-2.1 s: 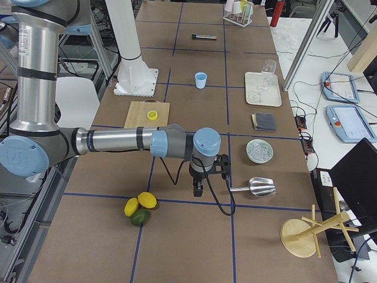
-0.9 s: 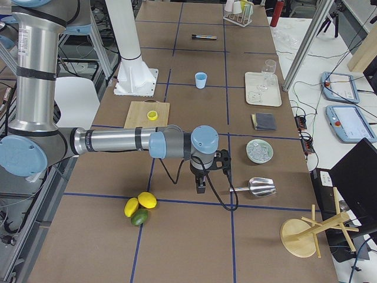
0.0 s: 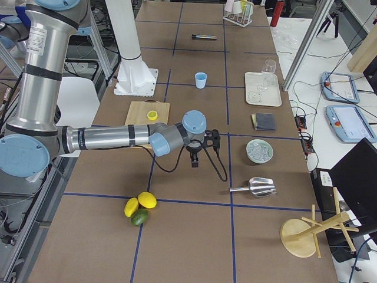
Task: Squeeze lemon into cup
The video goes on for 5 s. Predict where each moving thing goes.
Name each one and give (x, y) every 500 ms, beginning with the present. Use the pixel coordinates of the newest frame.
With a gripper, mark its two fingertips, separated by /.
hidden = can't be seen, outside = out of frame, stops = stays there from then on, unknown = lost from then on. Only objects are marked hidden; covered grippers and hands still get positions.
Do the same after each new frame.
yellow lemon half: (153, 116) (153, 116) (153, 116) (153, 116) (153, 116) (153, 116) (153, 116) (153, 116) (153, 115) (156, 109) (160, 102)
robot's right gripper: (191, 142)/(192, 159) (176, 115)/(176, 129) (166, 103)/(165, 115) (161, 102)/(160, 113) (159, 106)/(157, 117) (155, 108)/(153, 119) (154, 110)/(152, 121) (154, 111)/(153, 121) (154, 112)/(153, 119) (155, 110)/(154, 115) (156, 108)/(156, 112)

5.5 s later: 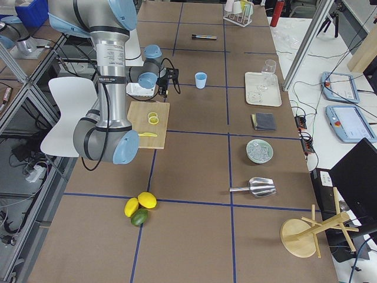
yellow lemon half: (164, 94) (180, 82) (196, 70) (201, 68) (201, 71) (201, 72) (201, 72) hidden hidden hidden hidden
robot's left gripper: outside outside outside outside outside outside outside outside outside outside/(208, 1) (212, 14)/(210, 18)
robot's right gripper: (164, 95)/(164, 99) (181, 78)/(180, 82) (199, 68)/(197, 72) (204, 69)/(203, 73) (205, 71)/(203, 76) (204, 72)/(202, 77) (203, 70)/(200, 77) (203, 69)/(199, 78) (206, 73)/(202, 83) (210, 85)/(207, 96) (212, 101)/(210, 114)

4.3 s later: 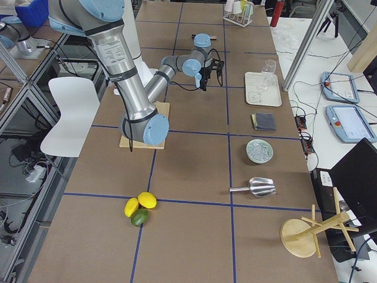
steel muddler with black tip: (204, 37) (204, 37) (204, 37) (204, 37) (204, 37) (204, 37) (204, 37) (207, 36) (209, 35) (209, 40) (208, 46)
robot's left gripper: outside (212, 6)/(208, 9) (212, 22)/(211, 26) (212, 29)/(211, 34) (212, 32)/(211, 37) (210, 35)/(209, 39) (209, 37)/(209, 39) (211, 36)/(210, 37) (216, 34)/(214, 35) (213, 39)/(210, 40) (215, 42)/(211, 43)
robot's right gripper: (208, 78)/(204, 89) (212, 95)/(210, 107) (210, 105)/(208, 118) (209, 107)/(207, 121) stops

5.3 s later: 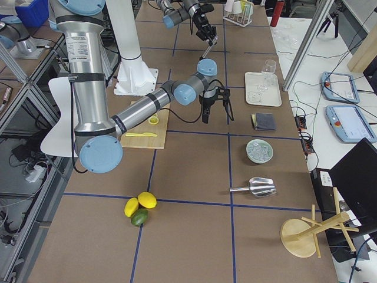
steel muddler with black tip: (208, 50) (207, 55) (205, 61) hidden hidden hidden (206, 67) (209, 60) (214, 51) (219, 43) (216, 38)
robot's left gripper: (213, 47)/(210, 49) (209, 54)/(206, 56) (210, 56)/(207, 58) (210, 61)/(208, 62) (210, 65)/(208, 66) (210, 65)/(208, 67) (210, 63)/(207, 65) (211, 54)/(207, 57) (221, 47)/(218, 49) (229, 40)/(226, 42) (222, 34)/(221, 36)

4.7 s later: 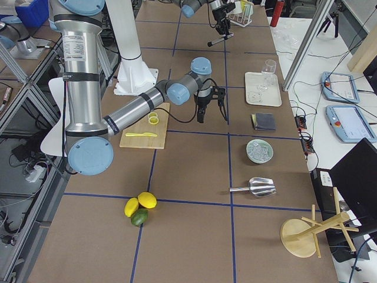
steel muddler with black tip: (220, 40) (213, 38) (206, 36) (204, 36) (204, 37) (204, 37) (204, 37) stops
robot's left gripper: (228, 37)/(226, 39) (217, 32)/(216, 34) (210, 32)/(210, 34) (210, 35)/(209, 37) (209, 36)/(209, 38) (209, 36)/(209, 38) (208, 37)/(208, 39) (207, 38)/(207, 41) (207, 37)/(207, 41) (209, 33)/(208, 40) (216, 17)/(214, 22)
robot's right gripper: (204, 109)/(201, 122) (204, 110)/(201, 123) (204, 110)/(201, 124) (204, 110)/(201, 124) (204, 110)/(201, 123) (204, 110)/(201, 124) (204, 110)/(201, 124) (204, 110)/(201, 124) (204, 110)/(201, 124) (204, 110)/(201, 124) (207, 120)/(205, 135)

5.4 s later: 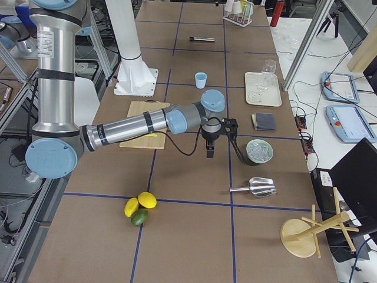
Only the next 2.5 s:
robot's left gripper: outside/(216, 4) outside outside outside stops
robot's right gripper: (210, 143)/(210, 160) (209, 169)/(210, 189) (205, 173)/(206, 194) (202, 176)/(203, 197) stops

